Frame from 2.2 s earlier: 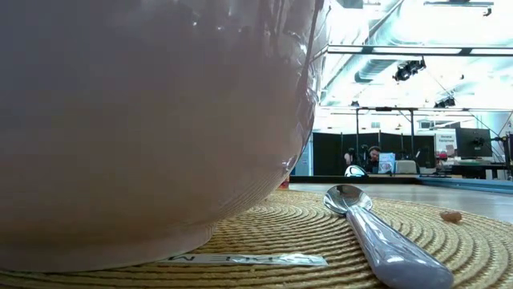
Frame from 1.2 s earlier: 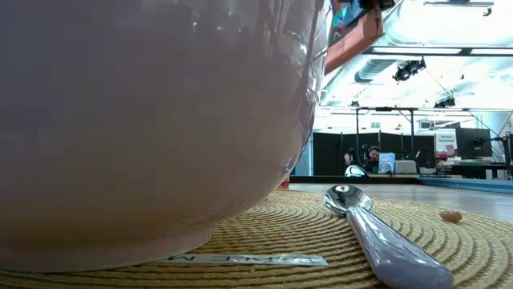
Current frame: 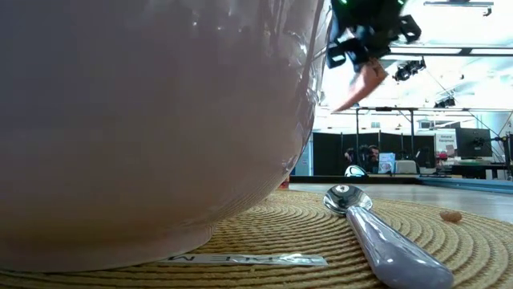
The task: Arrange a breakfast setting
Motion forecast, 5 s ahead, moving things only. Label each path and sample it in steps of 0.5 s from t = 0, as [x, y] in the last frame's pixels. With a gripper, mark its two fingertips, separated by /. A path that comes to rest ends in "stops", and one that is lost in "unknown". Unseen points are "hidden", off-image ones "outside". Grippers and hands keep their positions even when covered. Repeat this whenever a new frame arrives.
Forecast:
orange Cheerios cereal box: [356, 36] [374, 74] [390, 105] [394, 111] [394, 113] stops
robot's right gripper: [355, 70]/[357, 69] [386, 107]/[388, 106] [393, 145]/[396, 145] [396, 155]/[399, 155] [394, 159]/[402, 160] [394, 166]/[410, 166] [393, 170]/[414, 170] [399, 168]/[419, 167] [399, 169]/[420, 168] [405, 176]/[427, 176] [389, 170]/[411, 171]

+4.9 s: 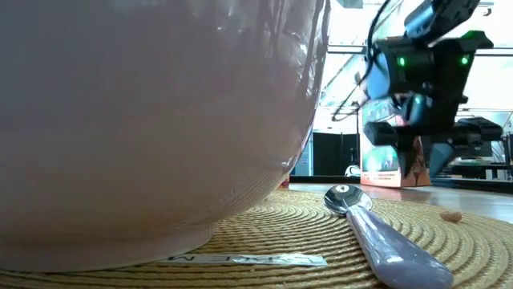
robot's left gripper: [130, 1]/outside outside [136, 5]/outside [137, 4]/outside outside outside [135, 1]/outside [136, 2]/outside [128, 23]/[126, 11] [87, 40]/[87, 30] [17, 37]/[18, 26]
robot's right gripper: [401, 179]/[424, 180] [358, 132]/[375, 133] [355, 60]/[366, 67] [381, 10]/[384, 23] [389, 8]/[388, 23] stops

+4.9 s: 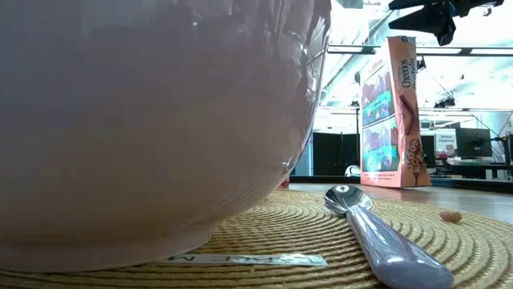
robot's left gripper: [37, 44]/[38, 35] outside outside outside outside outside outside outside outside outside outside
robot's right gripper: [388, 7]/[388, 24] [388, 7]/[388, 24] [388, 7]/[388, 24] [388, 7]/[388, 24] [388, 7]/[388, 24] [388, 7]/[388, 24] [388, 7]/[388, 24] [388, 7]/[388, 24] [388, 7]/[388, 24] [388, 3]/[388, 22] outside/[386, 4]

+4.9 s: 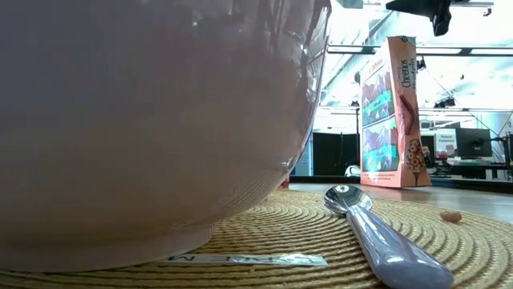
robot's left gripper: outside outside [113, 16]/outside [178, 19]/outside [221, 64]/[235, 25] [223, 104]/[242, 67] [219, 139]/[240, 108] [218, 143]/[238, 114] [214, 151]/[234, 122] [218, 139]/[238, 103] [218, 61]/[224, 9]
robot's right gripper: outside/[386, 4] outside/[386, 4] outside outside/[367, 1] outside/[367, 3] outside/[369, 19] [368, 5]/[369, 25] [369, 7]/[369, 27] [369, 7]/[369, 27] [370, 6]/[370, 26] outside/[377, 17]

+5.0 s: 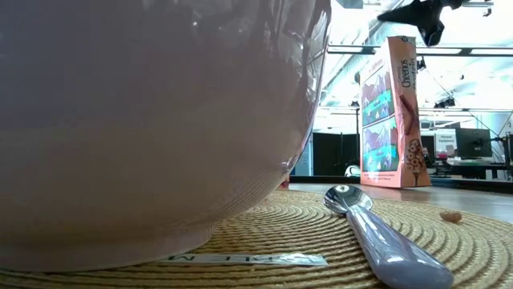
robot's left gripper: [218, 61]/[224, 9] [192, 8]/outside [160, 39]/[149, 3] [149, 63]/[133, 33] [140, 81]/[113, 54] [136, 70]/[97, 50] [135, 77]/[100, 49] [130, 96]/[98, 62] [130, 79]/[98, 41] [129, 54]/[93, 10] [130, 40]/outside
robot's right gripper: outside/[377, 17] outside outside [426, 3]/[412, 23] [420, 30]/[406, 47] [418, 51]/[405, 68] [418, 51]/[405, 67] [418, 52]/[405, 68] [418, 52]/[405, 68] [402, 63]/[395, 76] [394, 70]/[391, 81]

